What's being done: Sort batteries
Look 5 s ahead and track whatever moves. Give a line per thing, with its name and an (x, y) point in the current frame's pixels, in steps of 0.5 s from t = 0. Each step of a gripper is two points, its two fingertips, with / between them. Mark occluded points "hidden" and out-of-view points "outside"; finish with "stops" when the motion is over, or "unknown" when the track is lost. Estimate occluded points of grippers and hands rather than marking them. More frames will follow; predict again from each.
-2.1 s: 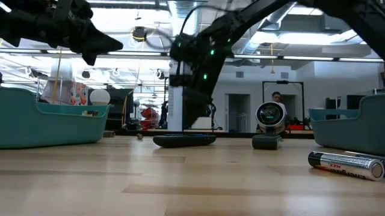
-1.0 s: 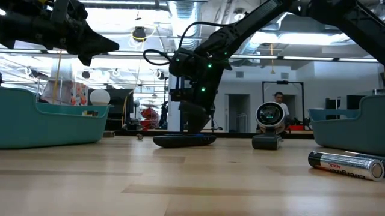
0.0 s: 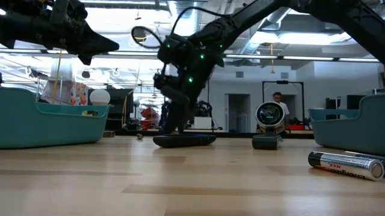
black and copper battery: (165, 131) (126, 91) (96, 59) hidden hidden hidden hidden hidden hidden hidden hidden
robot's left gripper: (119, 47)/(119, 47) (118, 43)/(118, 43) (112, 29)/(112, 29) (111, 25)/(111, 24) (111, 27)/(111, 27) (115, 37)/(115, 37) (154, 40)/(152, 38) (215, 55)/(209, 53) (288, 117)/(272, 118) (325, 128)/(308, 134) (339, 160)/(320, 167)
robot's right gripper: (168, 134)/(170, 134) (121, 97)/(123, 99) (95, 56)/(97, 59) (78, 70)/(85, 76) (87, 68)/(97, 76) (168, 58)/(175, 64) (223, 6)/(227, 15) outside outside stops

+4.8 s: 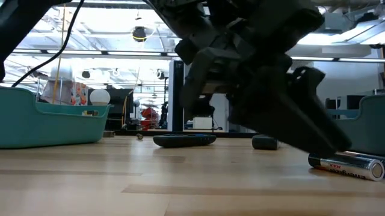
silver Energizer battery: (346, 166) (351, 165) (351, 166) (354, 122) (357, 79) hidden hidden hidden hidden hidden hidden
robot's left gripper: (343, 146)/(325, 153) (335, 172)/(318, 179) (325, 185)/(320, 187) (308, 168)/(302, 169) (344, 87)/(342, 88) (347, 53)/(350, 53) (334, 46)/(336, 45) (343, 68)/(345, 67) (348, 91)/(354, 91) (330, 57)/(334, 54) (298, 33)/(298, 33)

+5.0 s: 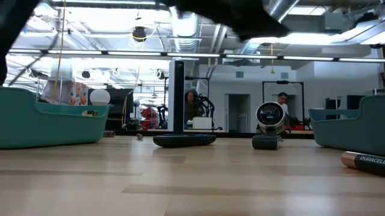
black and copper Duracell battery: (369, 163) (369, 163) (369, 163) (369, 163) (369, 163) (369, 163) (370, 164) (323, 143) (214, 119) hidden hidden
robot's left gripper: (298, 33)/(298, 33) (183, 40)/(183, 40) (149, 57)/(149, 57) (148, 59)/(148, 59) (150, 55)/(150, 55) (150, 55)/(150, 55) (150, 56)/(150, 56) (149, 57)/(149, 57) (148, 48)/(148, 48) (127, 35)/(127, 35) (124, 30)/(124, 30)
robot's right gripper: outside outside (233, 30)/(241, 45) (308, 86)/(323, 98) (355, 145)/(375, 146) (359, 191)/(379, 184) (359, 190)/(365, 187) (328, 167)/(333, 166) (214, 129)/(219, 130) (121, 67)/(124, 70) (68, 66)/(73, 69)

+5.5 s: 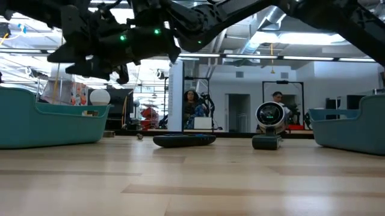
small dark battery: (140, 137) (140, 137) (140, 137) (140, 137) (141, 136) (141, 136) (139, 131) (139, 104) (139, 76) (139, 60) hidden
robot's left gripper: (123, 37)/(123, 37) (132, 68)/(133, 67) (149, 93)/(148, 94) (141, 122)/(136, 124) (139, 134)/(132, 137) (144, 138)/(137, 140) (140, 141)/(138, 141) (145, 139)/(144, 139) (170, 79)/(170, 78) (127, 63)/(126, 62) (105, 73)/(104, 72)
robot's right gripper: (54, 57)/(72, 69) (131, 60)/(140, 67) (201, 43)/(206, 51) (212, 27)/(215, 35) stops

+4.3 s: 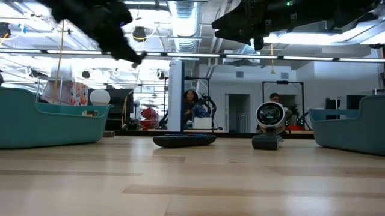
robot's left gripper: (145, 62)/(145, 61) (108, 69)/(107, 68) (102, 93)/(102, 90) (107, 80)/(102, 74) (103, 52)/(103, 52) (102, 57)/(102, 57) (92, 58)/(92, 58) stops
robot's right gripper: (211, 27)/(215, 35) (211, 27)/(215, 35) (211, 27)/(215, 35) (222, 18)/(224, 26) (265, 29)/(264, 30) (289, 41)/(289, 41) (299, 50)/(299, 50) (307, 50)/(307, 50) stops

